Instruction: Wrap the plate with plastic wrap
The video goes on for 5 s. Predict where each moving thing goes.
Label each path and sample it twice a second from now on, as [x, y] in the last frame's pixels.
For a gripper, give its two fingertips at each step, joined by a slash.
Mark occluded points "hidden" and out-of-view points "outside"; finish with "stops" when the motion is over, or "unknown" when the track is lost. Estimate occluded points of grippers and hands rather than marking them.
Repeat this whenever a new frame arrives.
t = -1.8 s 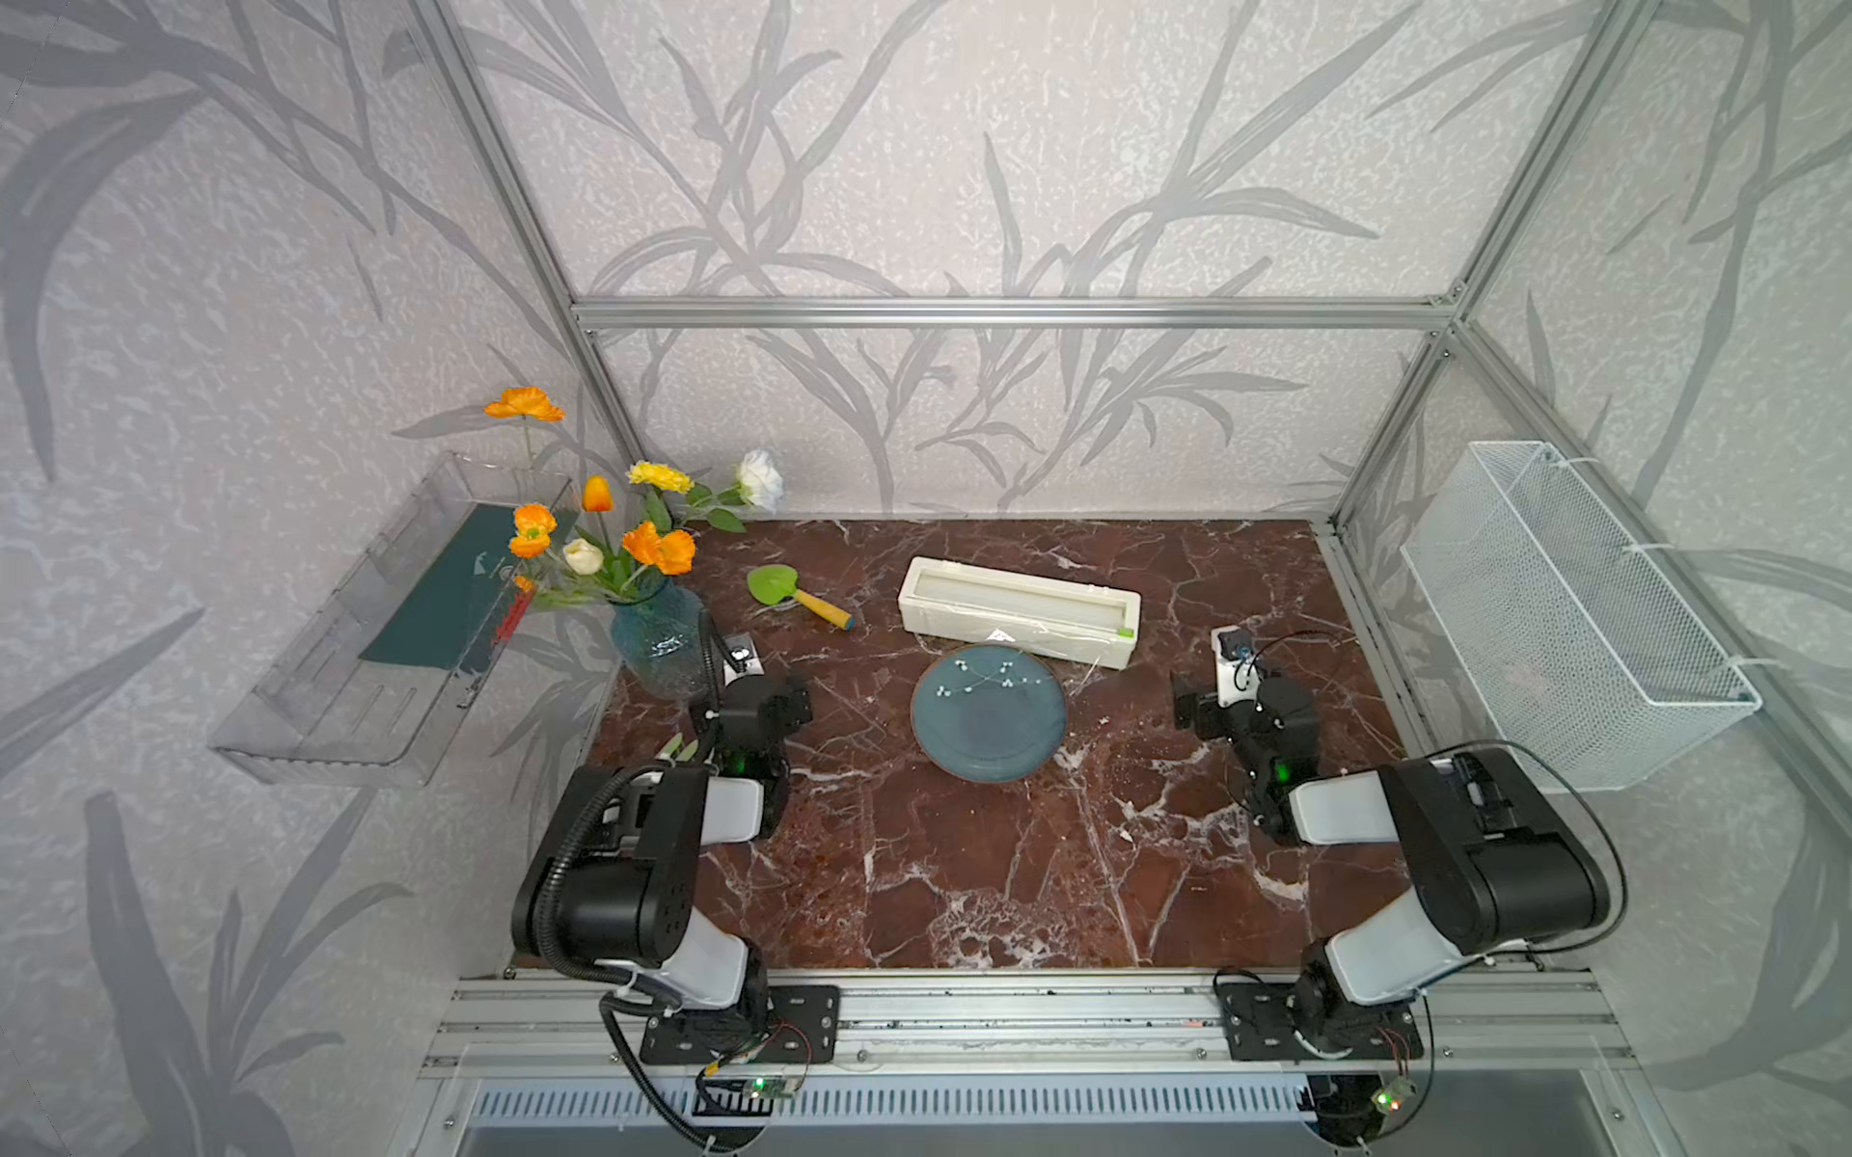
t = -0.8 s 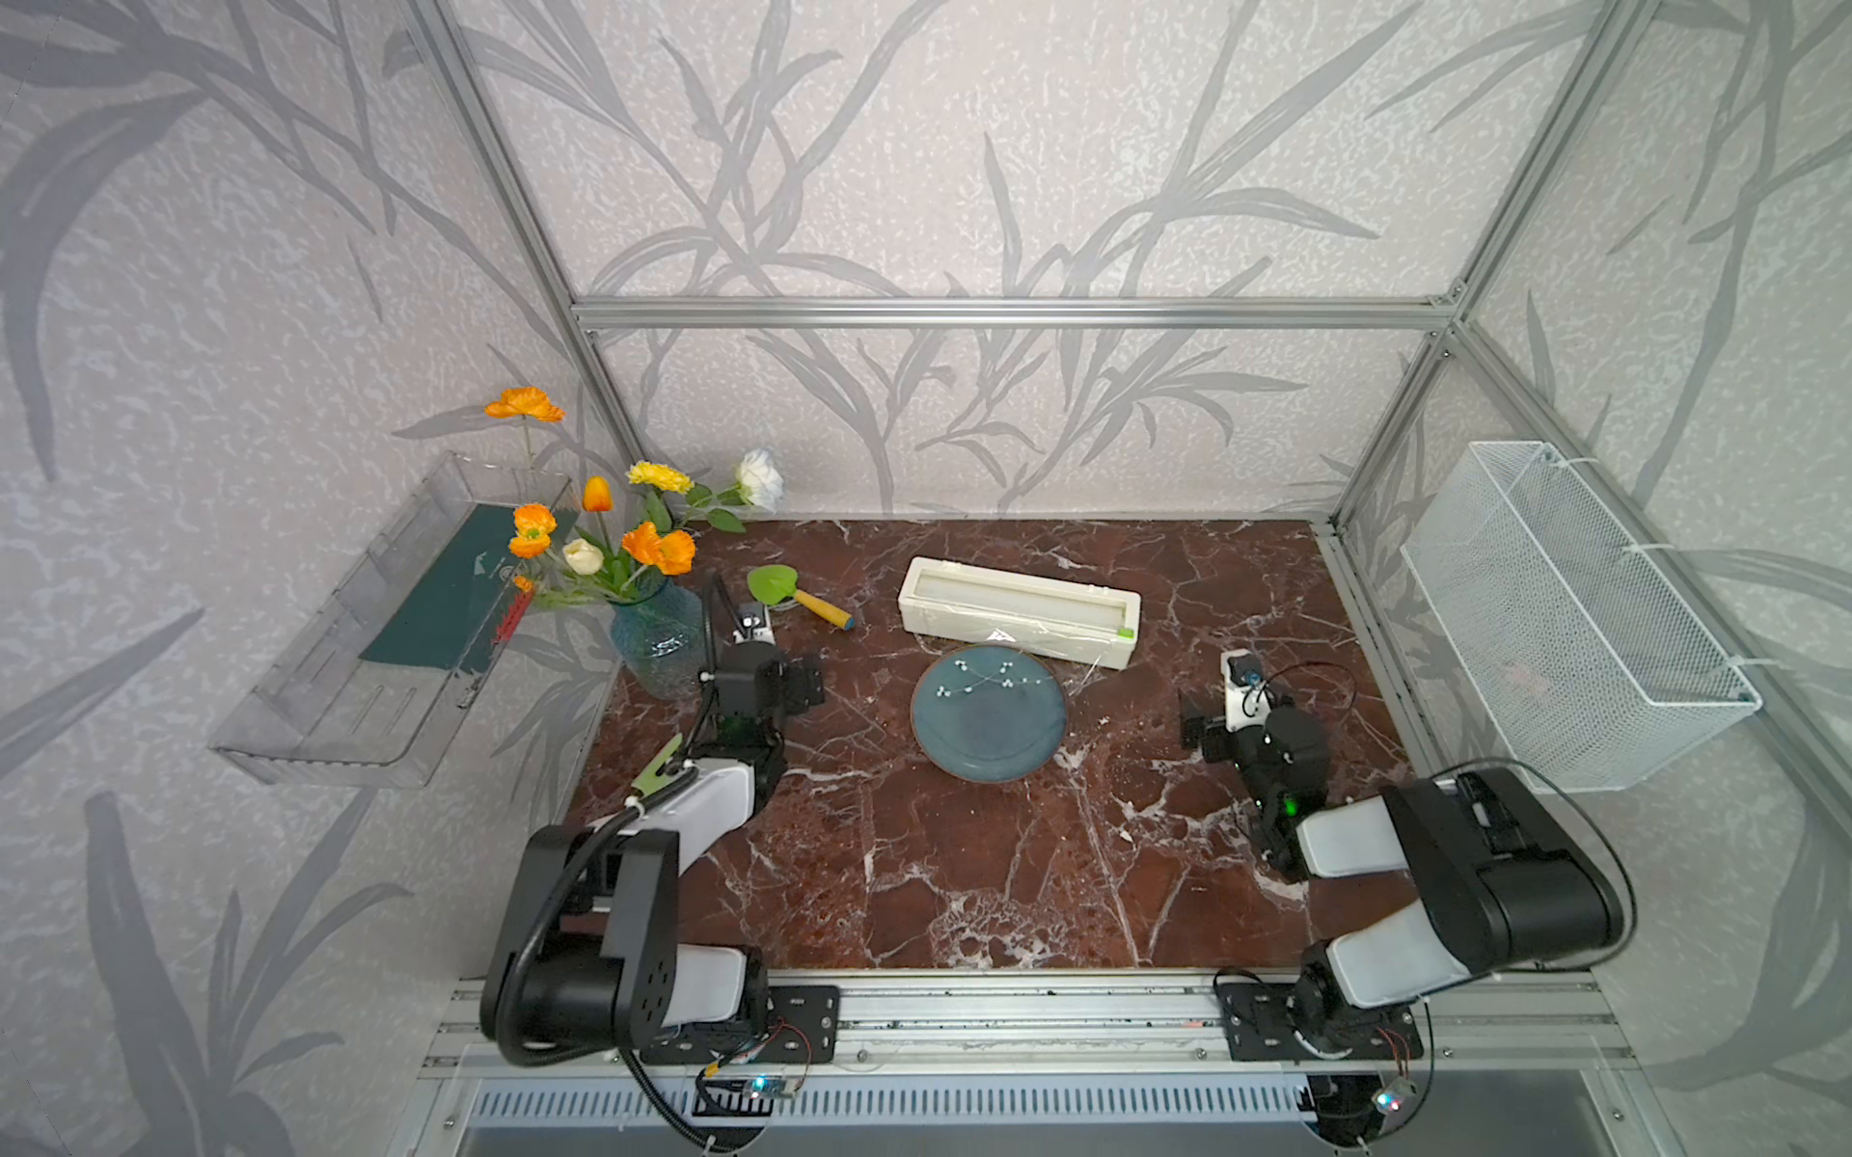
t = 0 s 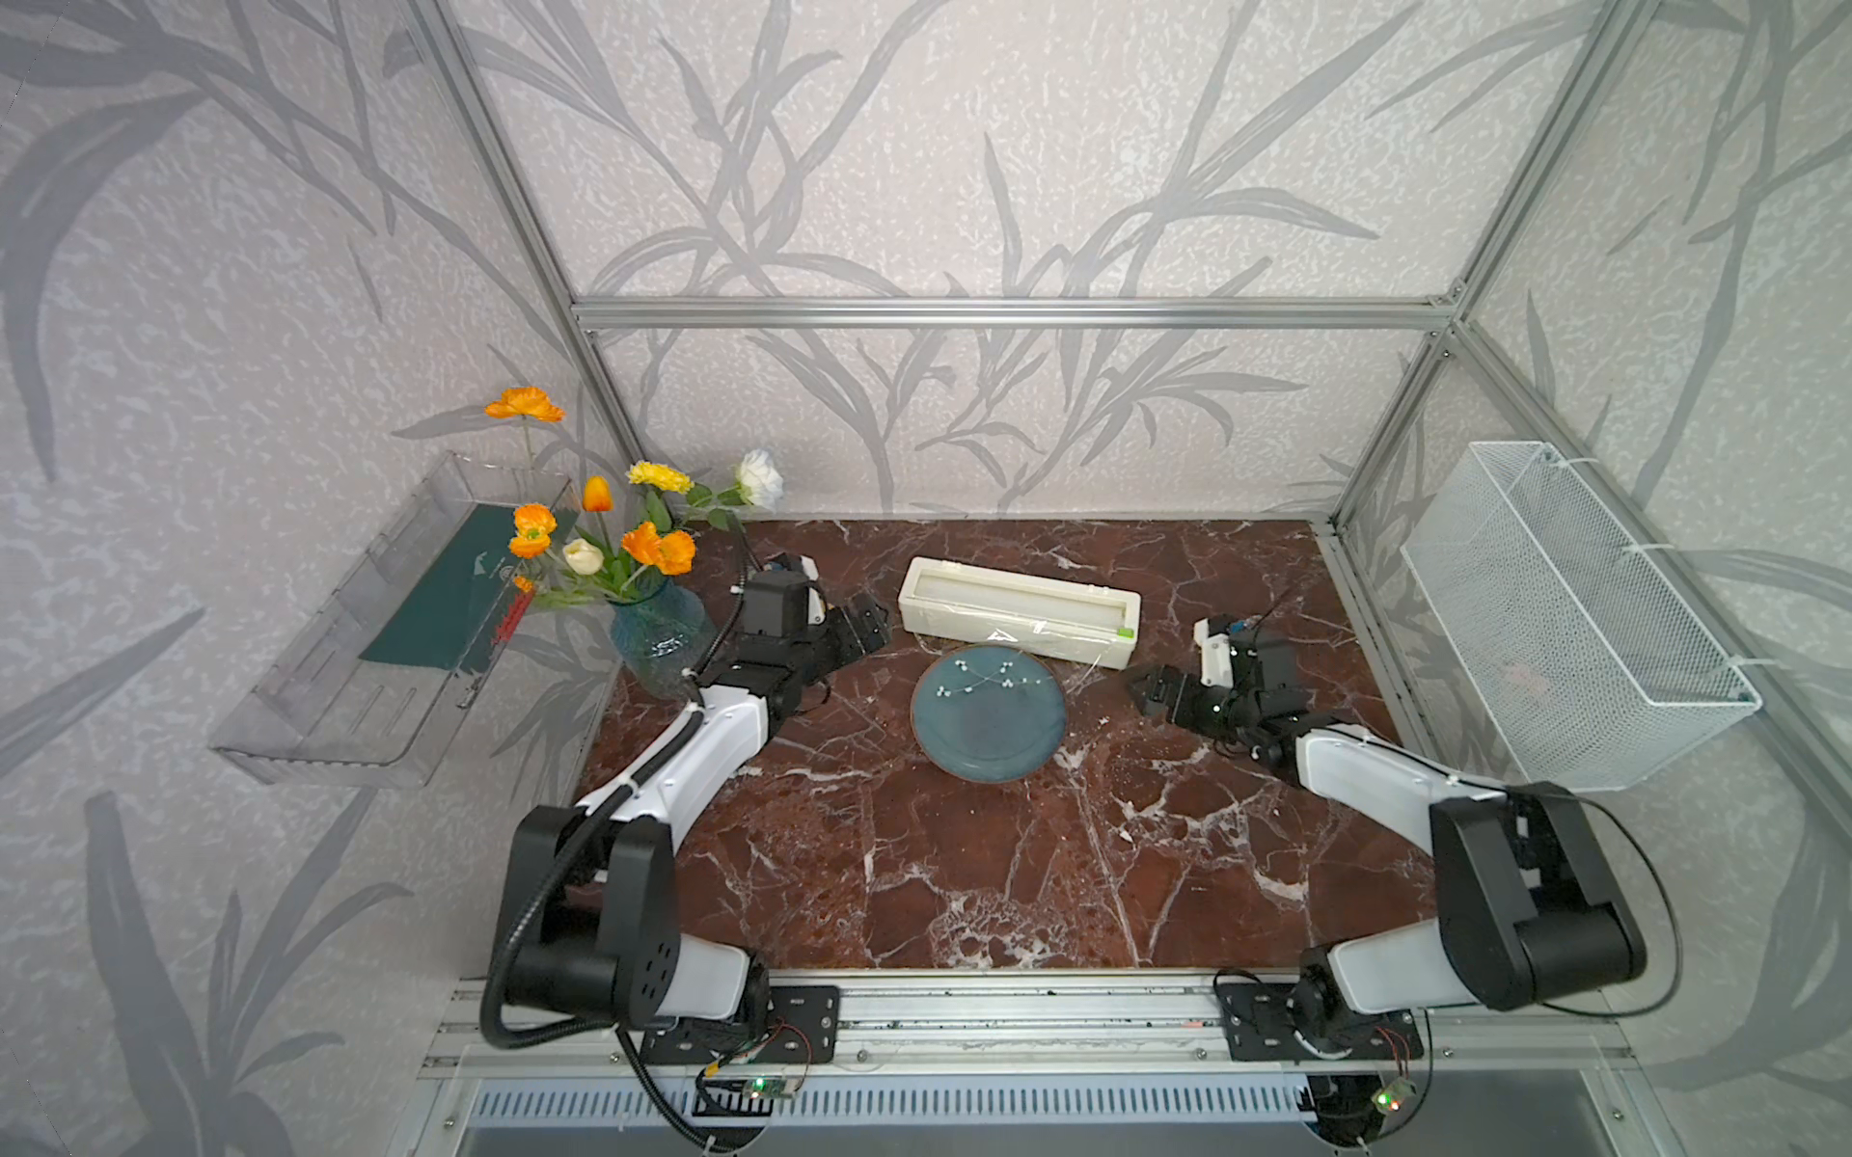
robot's left gripper: [835, 640]/[889, 612] [894, 628]/[931, 607] [905, 638]/[936, 627] [870, 640]/[900, 623] [833, 628]/[887, 606] [762, 648]/[815, 613] [866, 645]/[895, 626] [910, 647]/[933, 630] [940, 641]/[951, 634] [937, 639]/[938, 639] [927, 602]/[927, 602]
robot's right gripper: [1128, 684]/[1181, 702] [1066, 629]/[1104, 648] [1058, 608]/[1102, 622] [1099, 612]/[1143, 632] [1063, 617]/[1094, 631] [1067, 634]/[1093, 649] [1068, 632]/[1069, 633] [1065, 623]/[1066, 624] [1064, 624]/[1065, 625] [1061, 622]/[1062, 623] [1066, 588]/[1067, 589]

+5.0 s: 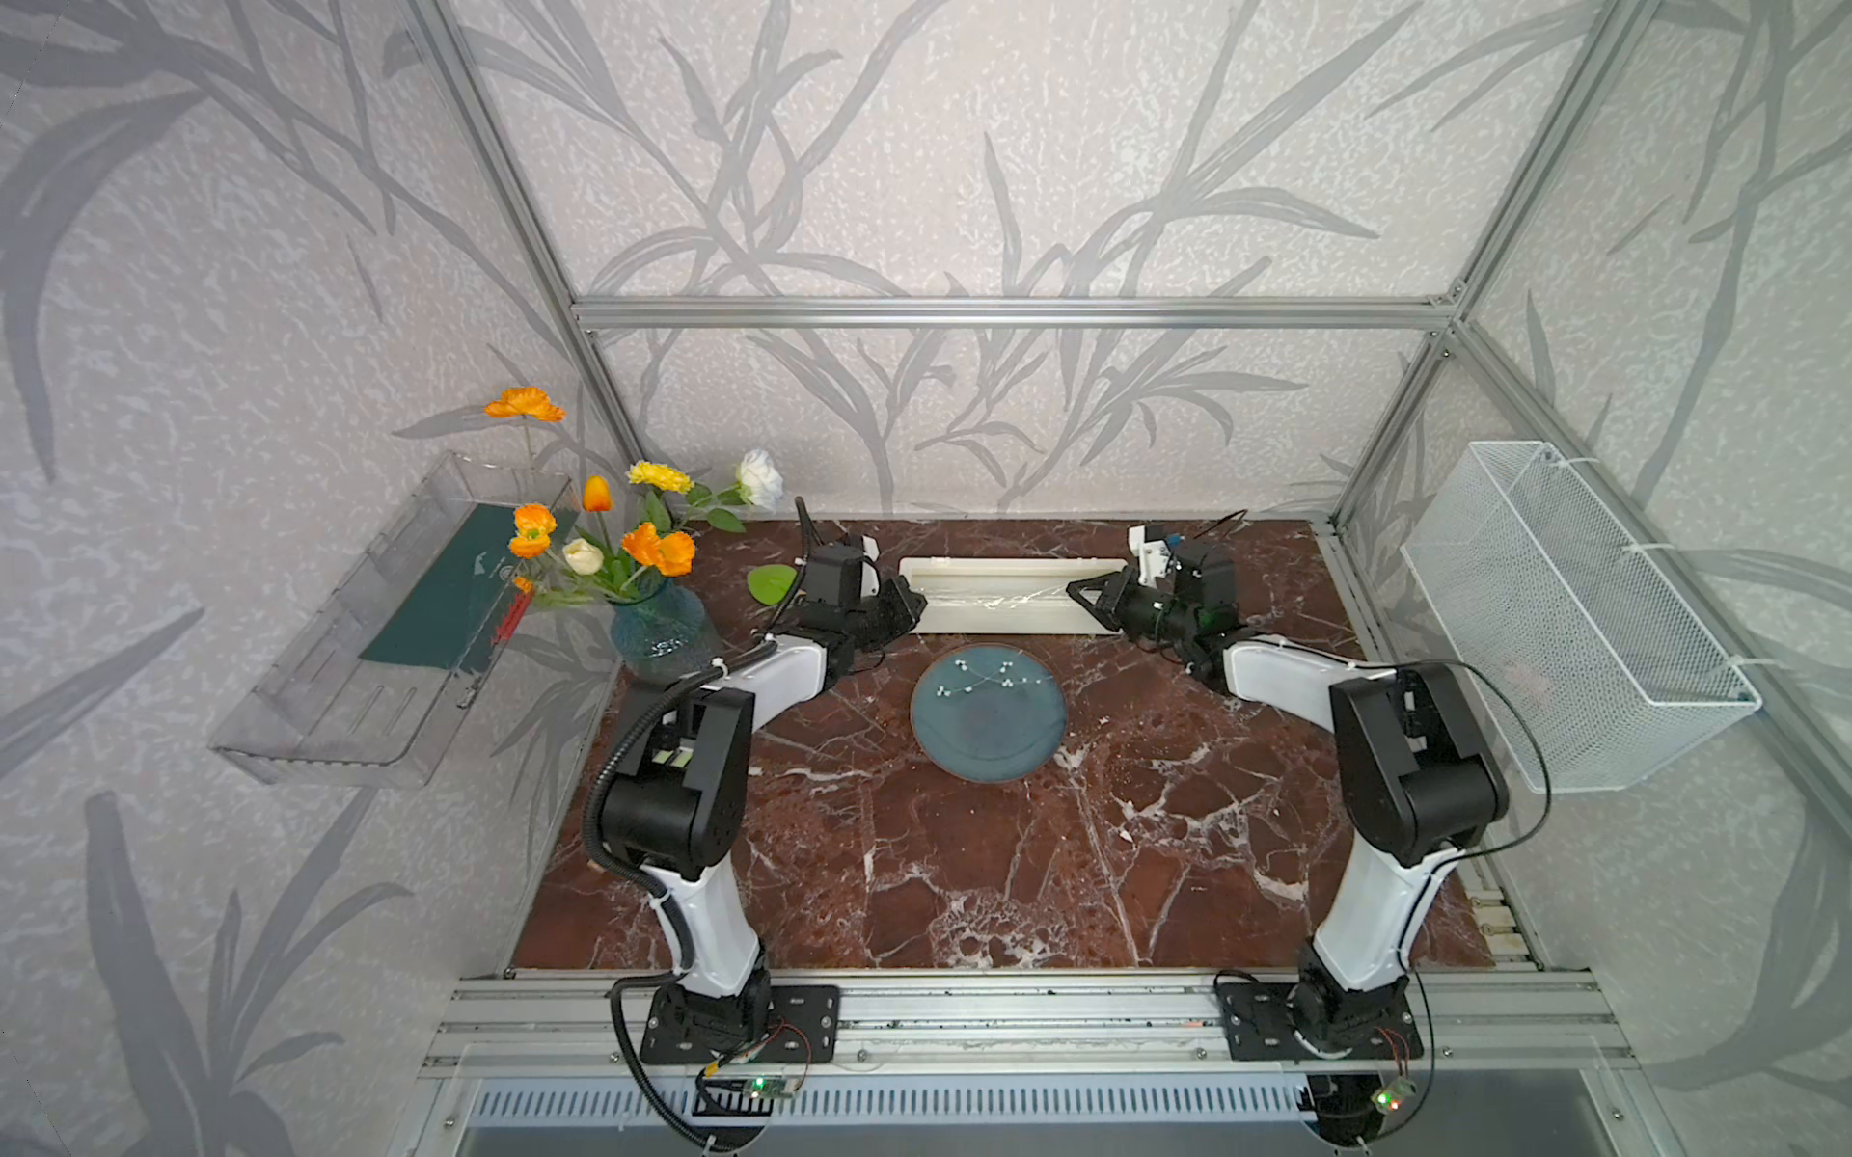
cream plastic wrap dispenser: [1016, 596] [1010, 607] [1009, 608] [1008, 609] [1007, 610] [1002, 615] [996, 624] stops
clear plastic wrap sheet: [1001, 599] [1004, 581] [1002, 587] [1000, 593] [998, 599] [984, 666] [979, 695] [980, 676] [985, 620] [987, 615] [987, 638]
robot's left gripper: [927, 602]/[927, 602] [921, 551]/[922, 551] [905, 529]/[906, 529] [898, 551]/[898, 550] [893, 580]/[893, 580] [874, 703]/[874, 703] [866, 752]/[866, 751] [863, 734]/[864, 734] [851, 555]/[852, 555] [845, 602]/[883, 575] [869, 638]/[887, 603]
robot's right gripper: [1066, 588]/[1067, 589] [1067, 550]/[1068, 551] [1076, 523]/[1077, 525] [1085, 546]/[1085, 548] [1083, 590]/[1084, 591] [1048, 741]/[1049, 743] [1044, 779]/[1046, 780] [1055, 754]/[1056, 755] [1079, 601]/[1080, 602] [1079, 597]/[1081, 598] [1082, 659]/[1084, 660]

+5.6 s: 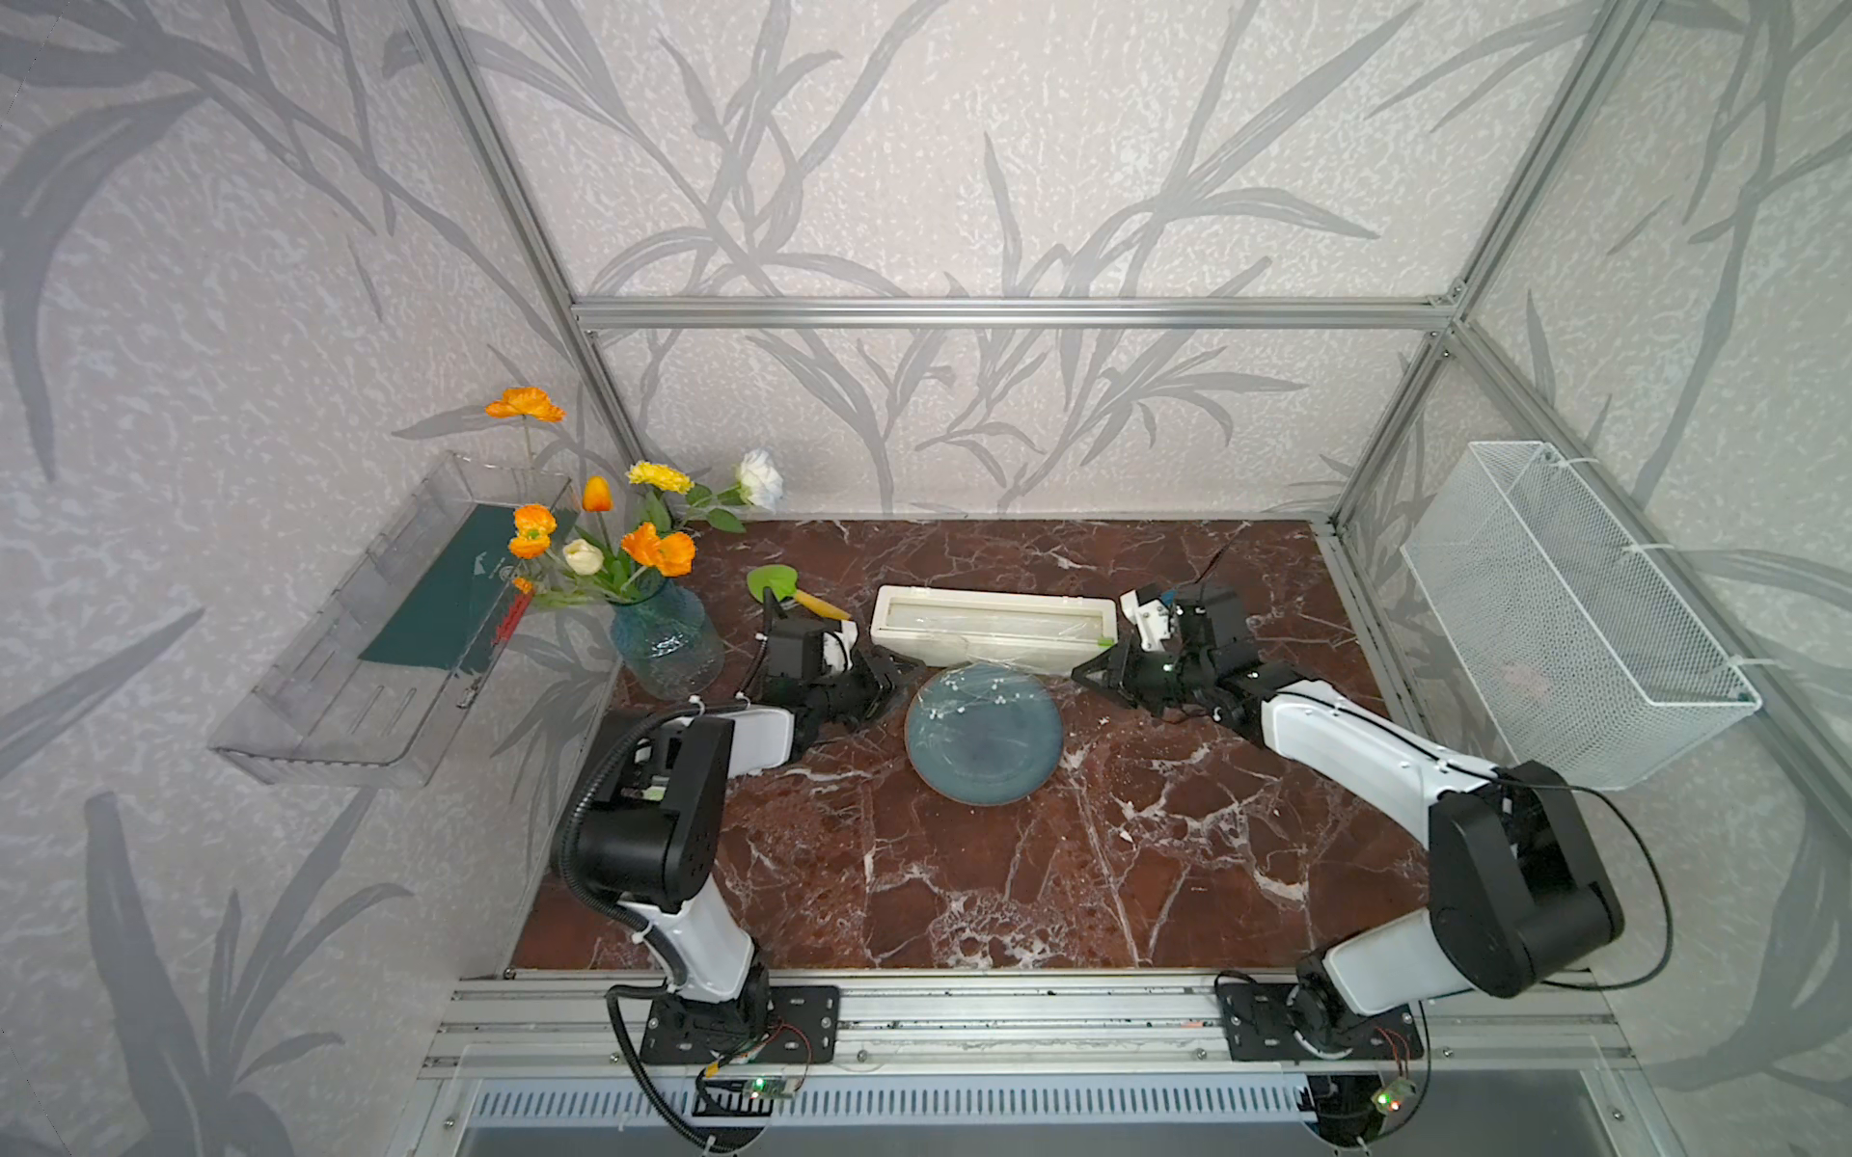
clear plastic wrap sheet: [987, 659] [990, 662] [990, 662] [997, 655] [1004, 648] [1007, 639] [1007, 638] [1007, 636] [1007, 621] stops
robot's left gripper: [909, 692]/[925, 668] [929, 692]/[942, 672] [928, 686]/[928, 685] [938, 708]/[960, 688] [939, 713]/[965, 685] [952, 686]/[975, 661] [960, 661]/[967, 653] [954, 662]/[954, 662] [959, 642]/[979, 627] [951, 668]/[991, 661] [957, 663]/[999, 661]
robot's right gripper: [1073, 674]/[1075, 675] [1067, 677]/[1068, 678] [1064, 678]/[1065, 679] [1081, 654]/[1082, 655] [1075, 620]/[1076, 621] [1073, 596]/[1074, 597] [1071, 598]/[1073, 599] [1070, 595]/[1071, 597] [1076, 587]/[1077, 588] stops

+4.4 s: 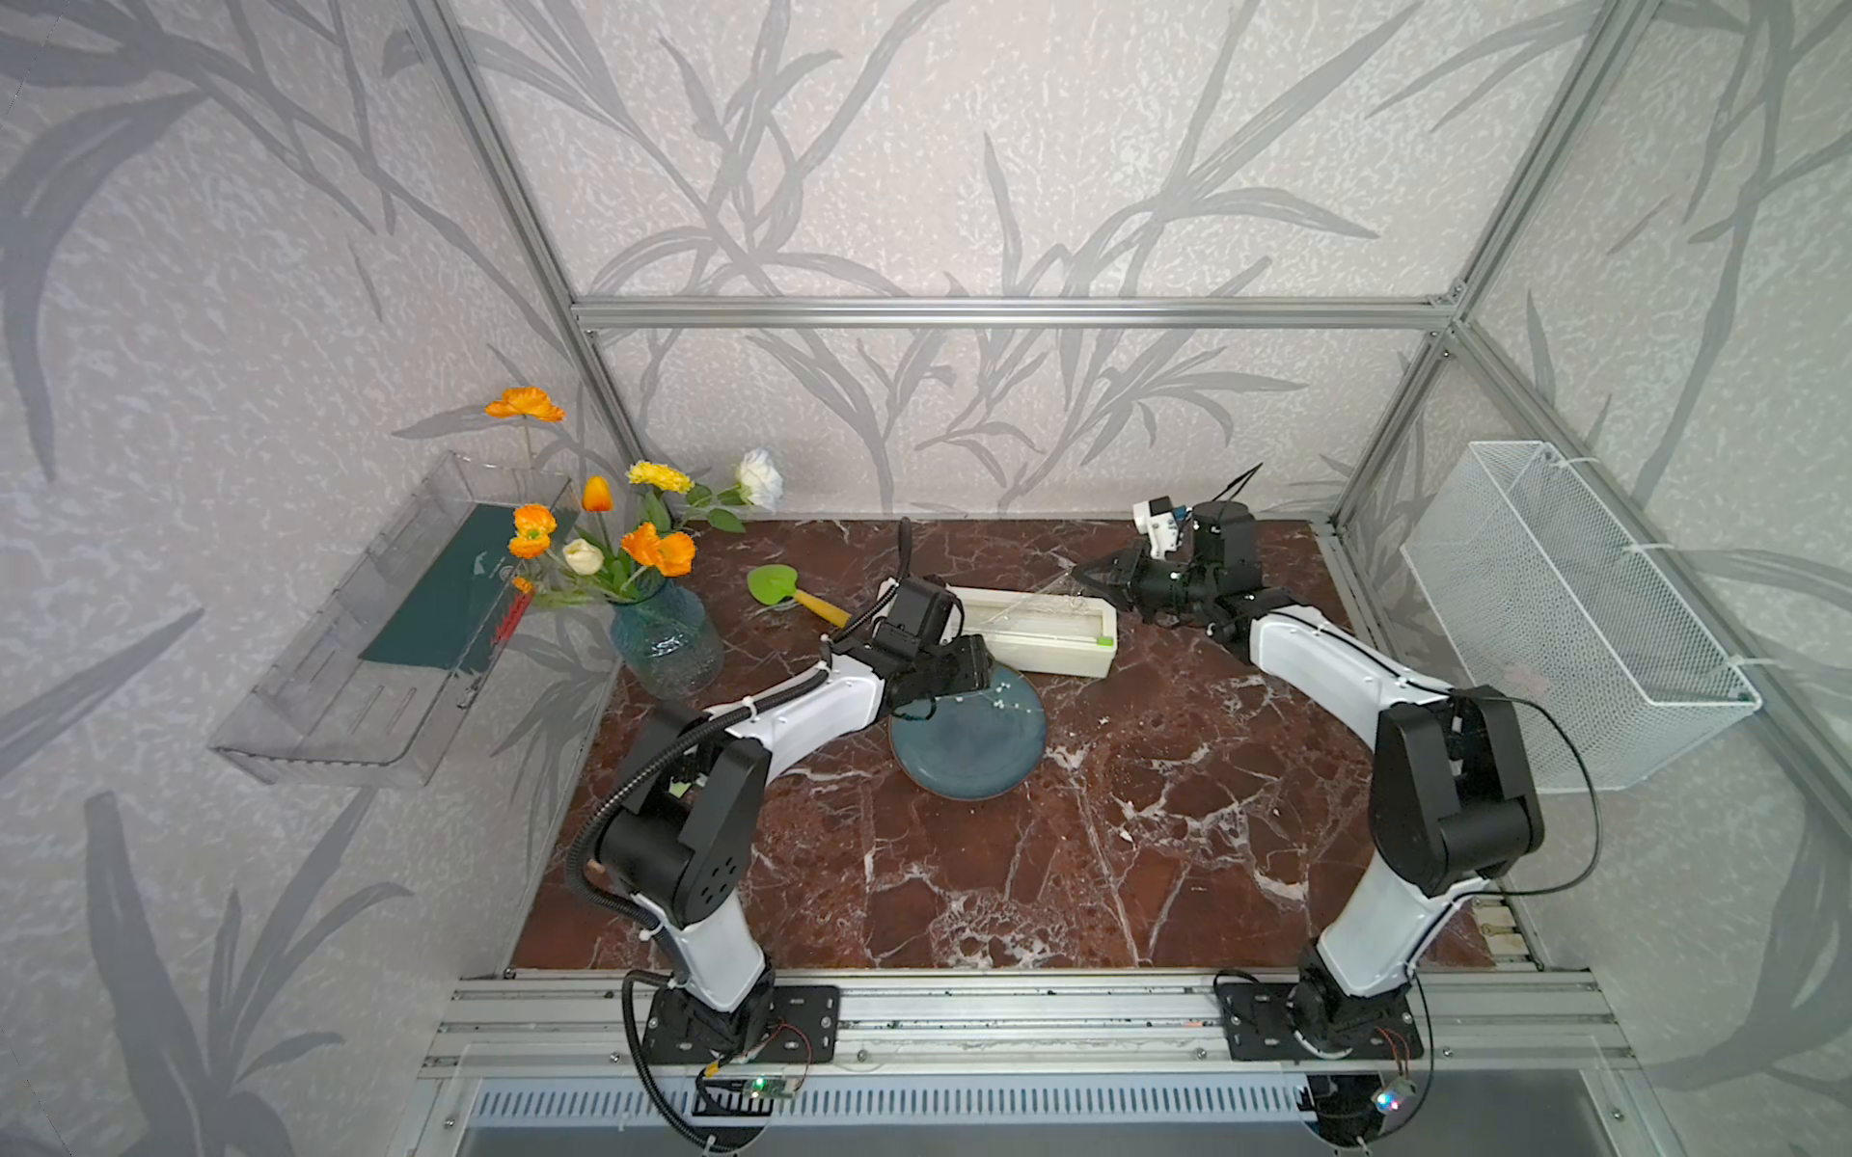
clear plastic wrap sheet: [1010, 619] [1013, 619] [1013, 619] [1013, 619] [1012, 609] [1005, 586] [1001, 566] [997, 563] [979, 650] [971, 708] [969, 729]
robot's left gripper: [955, 670]/[992, 663] [959, 666]/[1001, 665] [956, 649]/[993, 648] [967, 654]/[983, 654] [959, 622]/[959, 622] [920, 585]/[921, 585] [910, 524]/[911, 524] [905, 512]/[905, 512] [869, 657]/[870, 657] [857, 765]/[858, 765] [847, 803]/[848, 803]
robot's right gripper: [1074, 571]/[1075, 573] [1071, 576]/[1072, 577] [1070, 573]/[1071, 575] [1070, 570]/[1071, 572] [1073, 575]/[1074, 577] [1077, 552]/[1078, 553] [1075, 510]/[1077, 511] [1073, 497]/[1074, 499] [1031, 678]/[1033, 678] [1019, 800]/[1020, 801] [1020, 829]/[1022, 829]

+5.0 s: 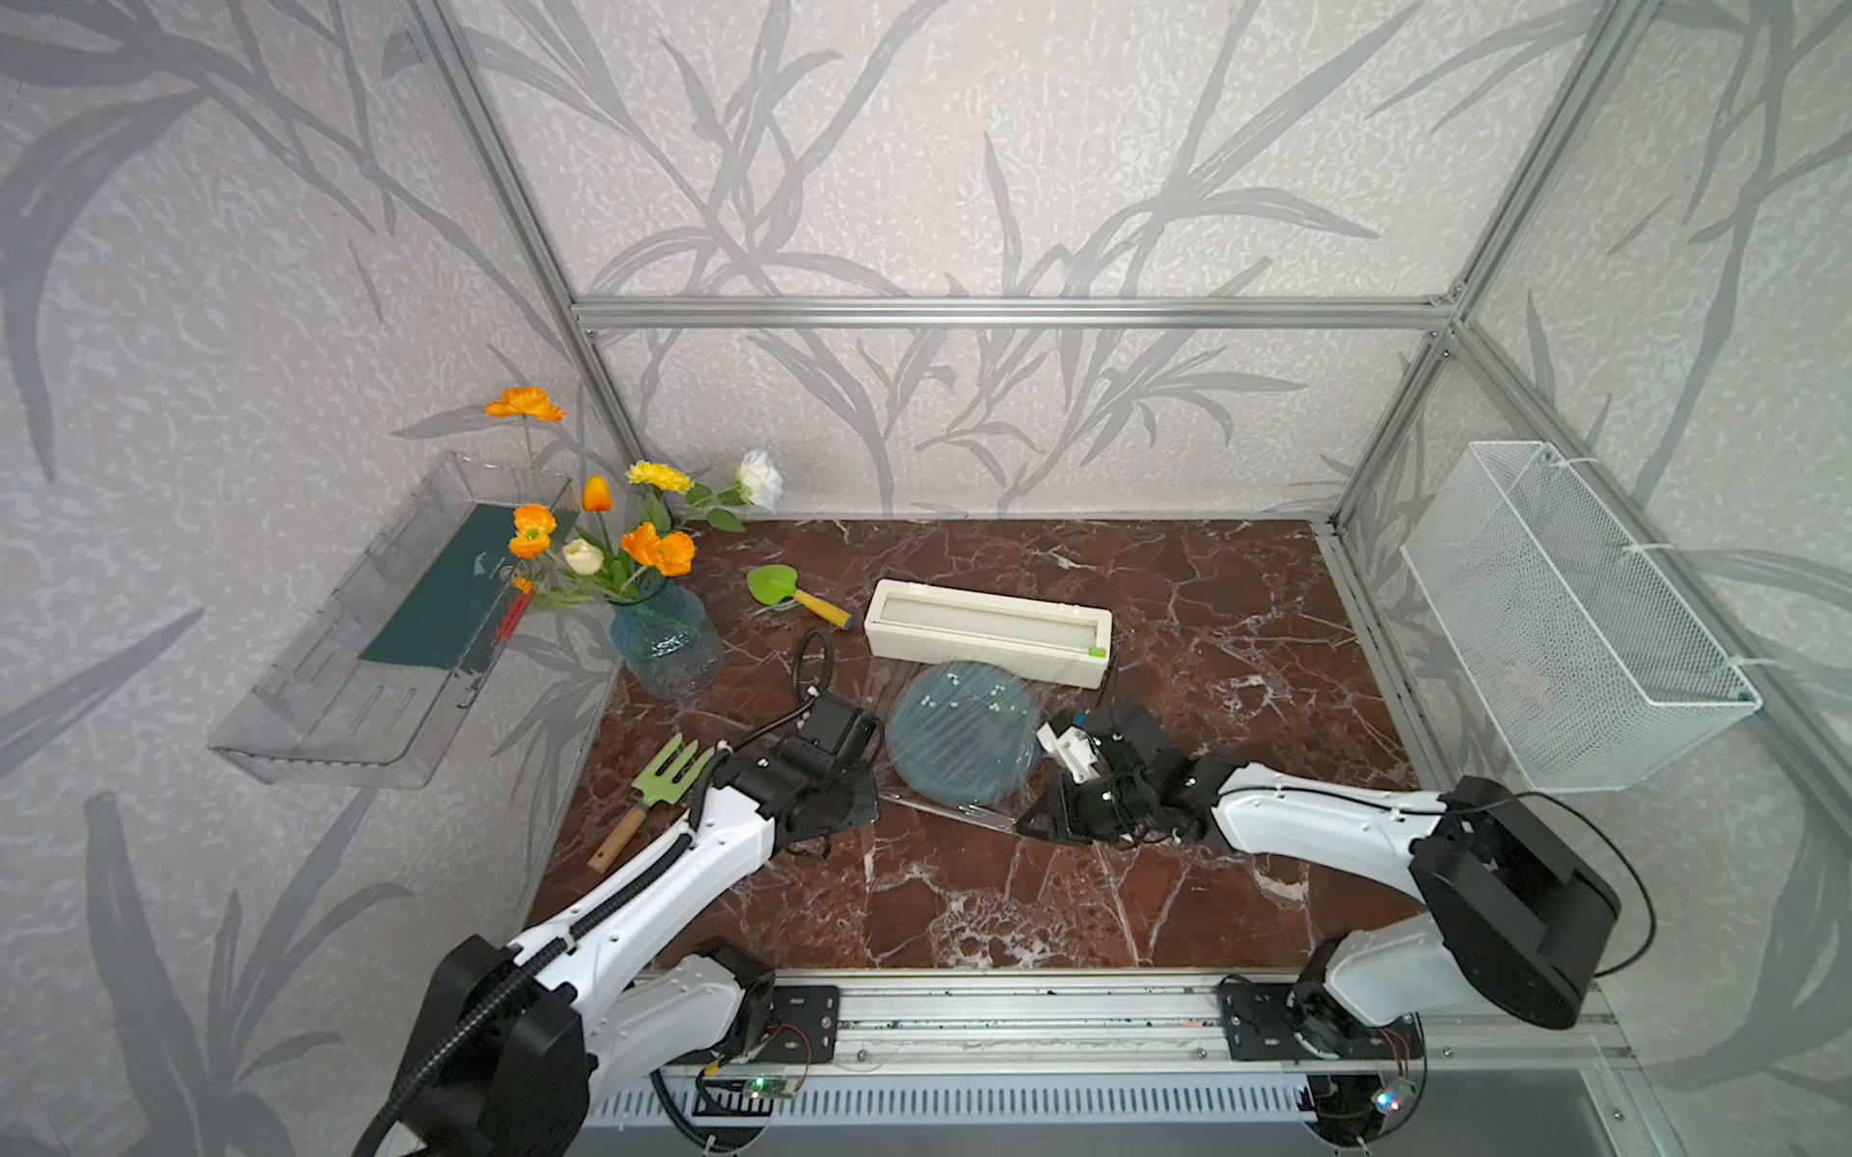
robot's left gripper: [847, 803]/[848, 803] [851, 816]/[852, 816] [862, 814]/[862, 814] [869, 806]/[870, 806] [873, 799]/[874, 798] [818, 814]/[865, 802] [873, 769]/[919, 749] [881, 778]/[919, 756] [896, 763]/[925, 743] stops
robot's right gripper: [1020, 829]/[1022, 829] [1025, 844]/[1027, 844] [1036, 836]/[1039, 836] [1046, 843]/[1048, 844] [1020, 816]/[1034, 818] [1065, 829]/[1093, 830] [984, 809]/[1010, 814] [992, 791]/[1010, 798] [1001, 754]/[1017, 764] [1000, 747]/[1004, 752] [1010, 744]/[1014, 749]

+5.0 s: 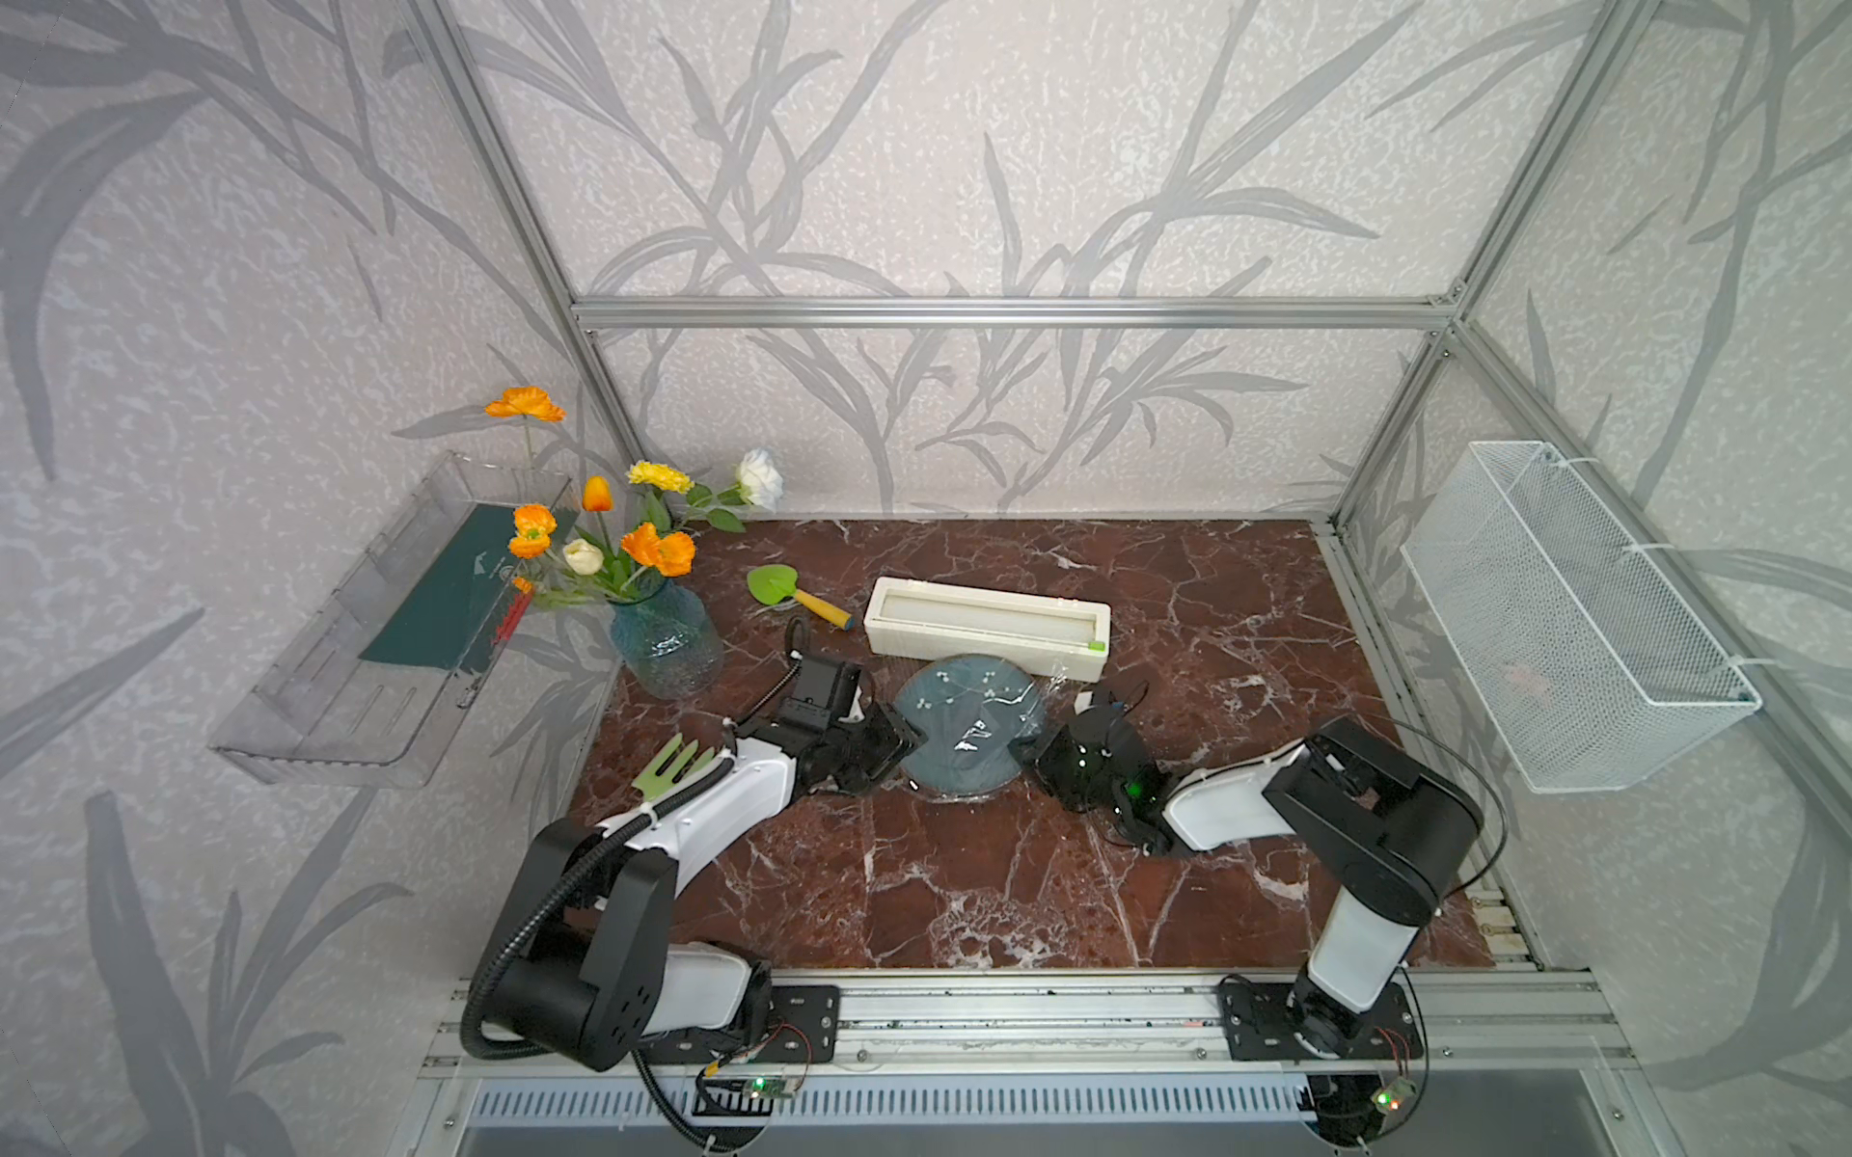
robot's left gripper: [900, 766]/[925, 739] [917, 753]/[933, 733] [917, 742]/[922, 735] [905, 786]/[921, 769] [850, 768]/[883, 743] [885, 643]/[919, 624] [853, 620]/[900, 600] [852, 646]/[894, 625] stops
robot's right gripper: [1010, 744]/[1014, 749] [1004, 732]/[1007, 737] [1006, 737]/[1008, 742] [1014, 757]/[1021, 770] [1063, 723]/[1079, 743] [1098, 633]/[1121, 642] [1092, 642]/[1115, 649] [1076, 645]/[1103, 648] [1066, 647]/[1092, 650] [1027, 645]/[1053, 647] [947, 644]/[972, 644]

